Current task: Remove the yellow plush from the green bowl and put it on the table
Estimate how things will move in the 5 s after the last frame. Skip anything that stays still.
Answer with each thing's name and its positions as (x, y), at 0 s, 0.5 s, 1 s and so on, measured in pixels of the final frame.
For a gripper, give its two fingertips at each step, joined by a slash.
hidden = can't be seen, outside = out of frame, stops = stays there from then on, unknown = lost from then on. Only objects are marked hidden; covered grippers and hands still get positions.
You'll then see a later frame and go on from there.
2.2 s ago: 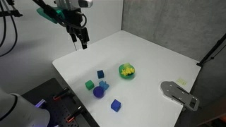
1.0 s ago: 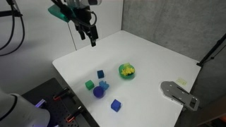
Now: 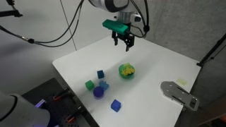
yellow plush: (128, 71) (128, 71) (128, 71) (128, 71) (128, 71) (129, 72) (131, 74) (134, 72) (143, 73) (147, 75) (148, 75)
green bowl: (127, 71) (127, 71) (127, 71) (127, 71) (127, 71) (127, 72) (130, 72) (132, 72) (136, 72) (138, 73) (138, 73)
lime green cube: (127, 66) (127, 66) (127, 66) (127, 66) (127, 66) hidden hidden hidden (140, 68) stops
gripper: (126, 51)/(116, 46) (128, 55)/(118, 50) (130, 62)/(122, 56) (131, 68)/(123, 63) (132, 71)/(124, 68) (131, 72)/(126, 70) (131, 72)/(130, 71) (131, 72)/(131, 72) (132, 71)/(129, 70) (132, 68)/(125, 64) (130, 66)/(122, 62)

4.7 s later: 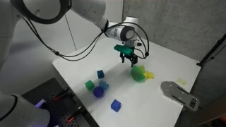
green bowl: (138, 73) (138, 73) (138, 73) (138, 73) (138, 73) (138, 73) (138, 73) (138, 73) (138, 74) (137, 74) (134, 76)
orange toy: (137, 75) (137, 75) (137, 75) (137, 75) (137, 75) (137, 75) (137, 75) (137, 75) (137, 76) (136, 76) (133, 78)
gripper: (132, 67)/(124, 63) (130, 66)/(121, 61) (135, 65)/(126, 60) (139, 67)/(130, 63) (143, 68)/(133, 65) (143, 69)/(133, 66) (143, 69)/(134, 68) (142, 70)/(133, 69) (141, 72)/(131, 71) (139, 72)/(130, 70) (133, 73)/(124, 71)

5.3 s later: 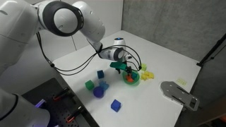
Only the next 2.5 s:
gripper: (129, 76)/(120, 74) (120, 77)/(112, 74) (113, 77)/(105, 73) (114, 74)/(106, 70) (110, 70)/(102, 65) (102, 60)/(94, 55)

